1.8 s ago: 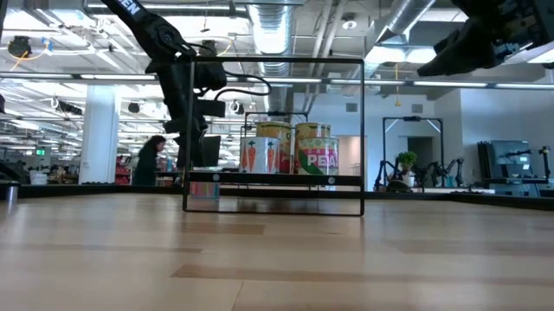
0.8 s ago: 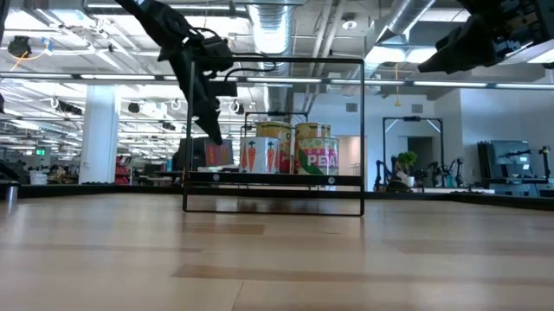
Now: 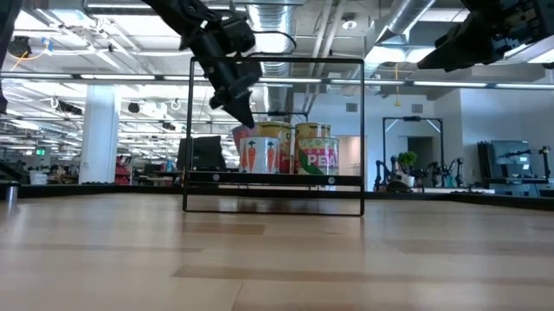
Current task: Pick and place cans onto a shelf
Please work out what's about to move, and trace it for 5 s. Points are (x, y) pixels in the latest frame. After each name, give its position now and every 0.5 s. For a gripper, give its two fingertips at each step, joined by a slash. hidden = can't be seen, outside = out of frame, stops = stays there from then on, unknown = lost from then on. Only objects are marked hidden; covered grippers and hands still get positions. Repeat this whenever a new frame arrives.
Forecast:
robot's left gripper: (250, 126)/(250, 126) (262, 146)/(262, 146) (267, 149)/(267, 149) (269, 155)/(270, 155) (271, 149)/(272, 149) (263, 131)/(265, 132) (236, 126)/(237, 126) (232, 130)/(232, 130) (231, 155)/(231, 155) (245, 169)/(245, 169) (256, 158)/(257, 158)
robot's right gripper: (421, 62)/(421, 62) (422, 62)/(421, 62) (422, 61)/(422, 61) (424, 60)/(424, 60) (425, 59)/(424, 59) (424, 60)/(424, 60) (374, 102)/(374, 102) (349, 140)/(349, 140) (330, 145)/(331, 145) stops

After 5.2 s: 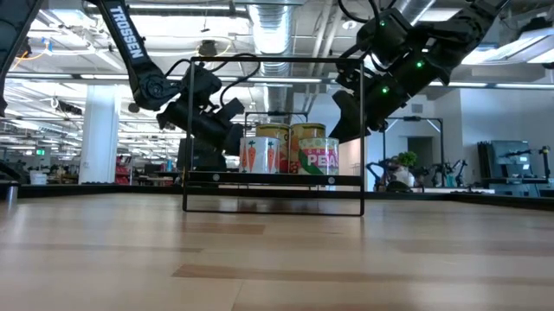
robot's left gripper: (259, 158)/(259, 158) (257, 157)/(257, 157) (258, 154)/(258, 154) (244, 140)/(244, 140) (222, 111)/(222, 111) (218, 106)/(217, 106) (218, 104)/(218, 103) (218, 108)/(217, 107) (217, 108)/(217, 108) (213, 116)/(213, 116) (213, 116)/(213, 116)
robot's right gripper: (328, 143)/(328, 143) (328, 143)/(328, 143) (327, 142)/(327, 142) (340, 122)/(341, 122) (433, 89)/(433, 89) outside outside outside outside outside (316, 17)/(316, 17)

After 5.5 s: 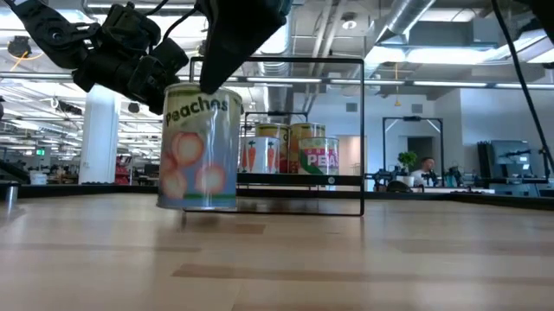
peaches can: (200, 148) (189, 150) (189, 161) (189, 161) (189, 161) (189, 161) (189, 161) (167, 157) (192, 133) (216, 110) (228, 128)
robot's left gripper: (213, 117)/(212, 116) (211, 120)/(211, 119) (205, 125)/(205, 124) (184, 77)/(184, 76) outside (141, 25)/(118, 19) (174, 93)/(148, 99) (143, 95)/(142, 95) outside (216, 80)/(216, 80) (238, 118)/(238, 118)
robot's right gripper: (224, 88)/(224, 88) (214, 82)/(210, 84) outside outside outside outside stops

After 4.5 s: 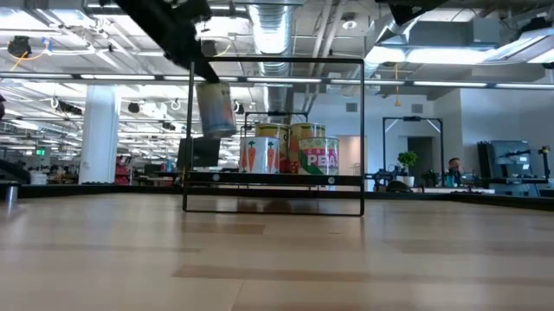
peaches can: (216, 110) (228, 128) (239, 147) (242, 151) (242, 151) (243, 151) (245, 152) (249, 152) (252, 152) (253, 152) (256, 152)
robot's left gripper: (216, 80)/(216, 80) (238, 118)/(238, 118) (244, 123)/(244, 123) (249, 125)/(249, 125) (245, 91)/(246, 91) (211, 134)/(211, 134) (225, 153)/(225, 153) (233, 149)/(233, 149) (235, 145)/(235, 145) (236, 141)/(236, 141) (242, 135)/(242, 135)

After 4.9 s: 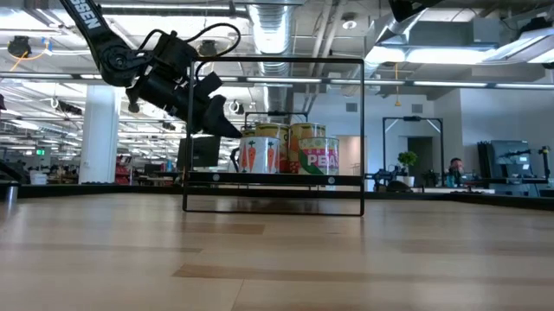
robot's left gripper: (240, 137)/(240, 137) (245, 133)/(245, 133) (243, 149)/(243, 149) (252, 150)/(252, 150) (256, 145)/(256, 145) (243, 141)/(243, 141) stops
robot's right gripper: outside outside outside outside outside (363, 60)/(363, 60) (353, 127)/(353, 127) (337, 149)/(337, 149) (321, 155)/(321, 155) (329, 151)/(329, 151) (330, 147)/(330, 147)

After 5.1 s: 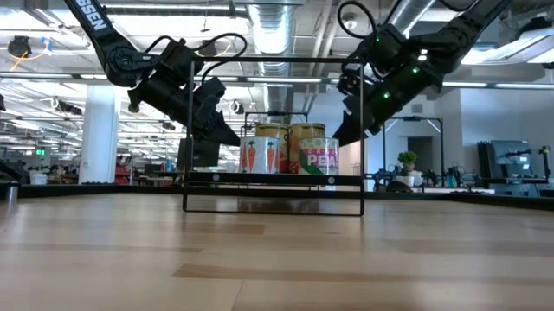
green and pink peas can: (319, 157) (319, 157) (319, 157) (311, 157) (304, 157) stops
robot's left gripper: (242, 145)/(242, 145) (241, 146)/(241, 146) (230, 155)/(230, 155) (233, 152)/(233, 152) (237, 146)/(237, 146) (218, 122)/(218, 122) (189, 102)/(189, 102) (168, 92)/(168, 92) (153, 82)/(153, 82) (149, 76)/(149, 76) (148, 77)/(148, 77)
robot's right gripper: (329, 146)/(329, 146) (327, 138)/(328, 138) (356, 145)/(355, 145) (336, 151)/(336, 151) (327, 149)/(327, 149) (358, 115)/(358, 115) (392, 110)/(392, 110) (417, 112)/(417, 112) (428, 88)/(428, 88) stops

